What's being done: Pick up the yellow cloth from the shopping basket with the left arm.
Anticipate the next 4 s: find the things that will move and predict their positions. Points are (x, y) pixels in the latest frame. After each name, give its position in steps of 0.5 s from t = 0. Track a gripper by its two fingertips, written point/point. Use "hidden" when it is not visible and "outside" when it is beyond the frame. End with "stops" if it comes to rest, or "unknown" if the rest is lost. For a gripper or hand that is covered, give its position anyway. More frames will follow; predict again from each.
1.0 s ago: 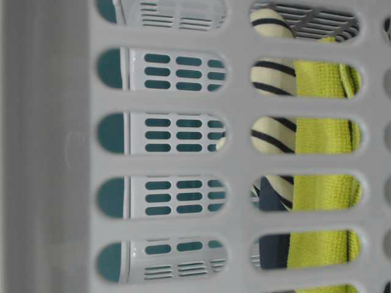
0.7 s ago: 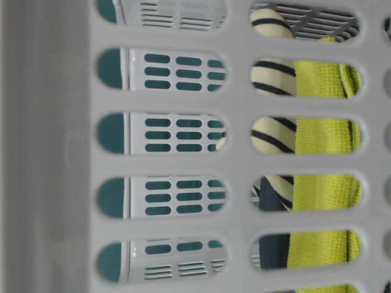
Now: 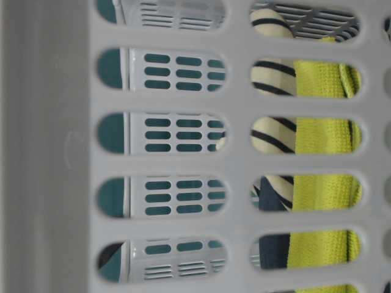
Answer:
yellow cloth: (327, 170) (328, 170) (334, 172) (246, 168) hidden hidden hidden hidden hidden
black robot gripper: (131, 235)/(123, 220) (228, 186)/(220, 157) (359, 182)/(344, 157) (258, 181)/(248, 157) outside outside outside outside outside

